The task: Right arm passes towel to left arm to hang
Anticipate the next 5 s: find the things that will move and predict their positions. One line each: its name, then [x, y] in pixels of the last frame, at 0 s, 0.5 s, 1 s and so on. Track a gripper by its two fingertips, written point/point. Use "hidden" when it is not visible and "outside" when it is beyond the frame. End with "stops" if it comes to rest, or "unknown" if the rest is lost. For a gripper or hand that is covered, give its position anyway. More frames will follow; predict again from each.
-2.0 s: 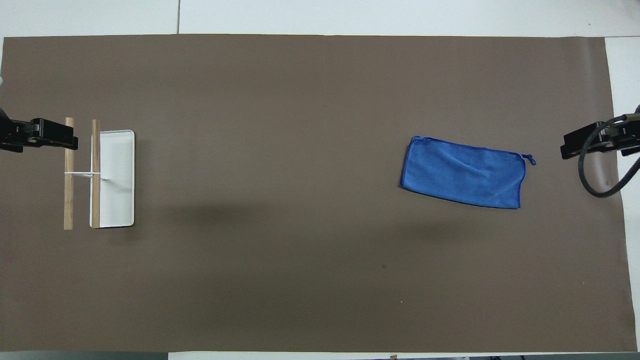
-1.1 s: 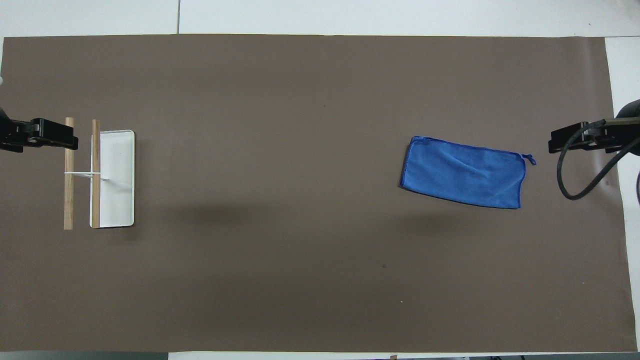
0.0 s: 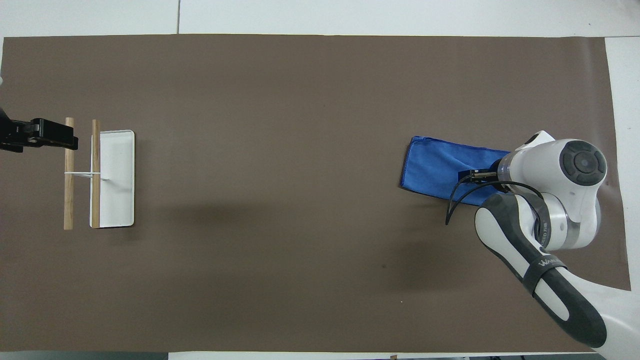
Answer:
blue towel: [464, 173] [467, 171] [469, 171] [476, 163] [436, 138] [363, 121] [283, 129] [239, 145] [239, 145] [240, 145] [245, 144]
left gripper: [22, 150]/[22, 126] [22, 150]/[22, 126] [22, 150]/[22, 126] [22, 150]/[22, 126] [22, 150]/[22, 126] [24, 150]/[24, 126] [66, 153]/[73, 124] [149, 175]/[182, 137] [198, 171]/[210, 124] [225, 160]/[230, 113] [242, 162]/[249, 123]
right gripper: [503, 190]/[501, 160] [499, 182]/[498, 163] [500, 171]/[500, 165] [508, 150]/[507, 145] [451, 127]/[451, 122] [372, 107]/[374, 102] [295, 116]/[297, 111] [251, 135]/[253, 130] stops

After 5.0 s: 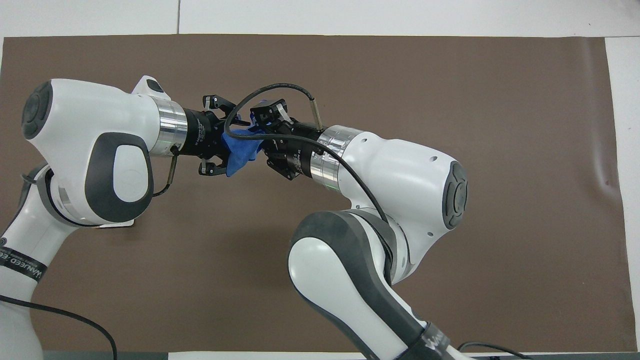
blue towel: [245, 144] [246, 142] [236, 137] [205, 140] [164, 157] [119, 157] [86, 152] [76, 152] [82, 153] [92, 154] [96, 154]
left gripper: [243, 162]/[250, 123] [240, 139]/[241, 133] [221, 129]/[221, 124] [186, 127]/[186, 122] [135, 140]/[137, 135] [78, 141]/[80, 136] [28, 135]/[30, 130] [9, 139]/[11, 134] [11, 152]/[13, 138] [9, 163]/[13, 132] outside
right gripper: [250, 135]/[252, 130] [253, 134]/[255, 127] [277, 124]/[287, 100] [347, 109]/[358, 81] [450, 111]/[456, 87] [535, 127]/[537, 102] [606, 139]/[605, 113] [630, 160]/[626, 127] [629, 169]/[624, 135] [628, 172]/[622, 139] [627, 173]/[621, 140]

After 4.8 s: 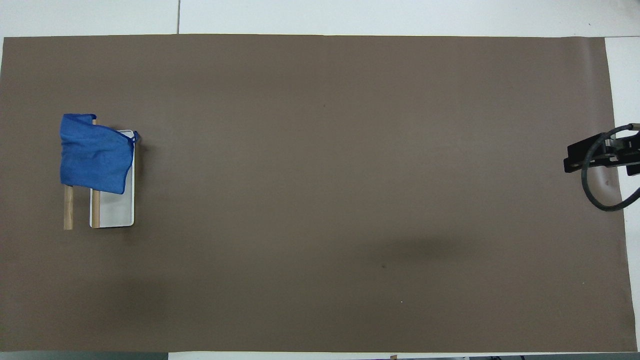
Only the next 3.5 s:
left gripper: outside outside [65, 130]/[88, 101] [51, 138]/[60, 113] [32, 147]/[35, 122] [29, 156]/[32, 131] stops

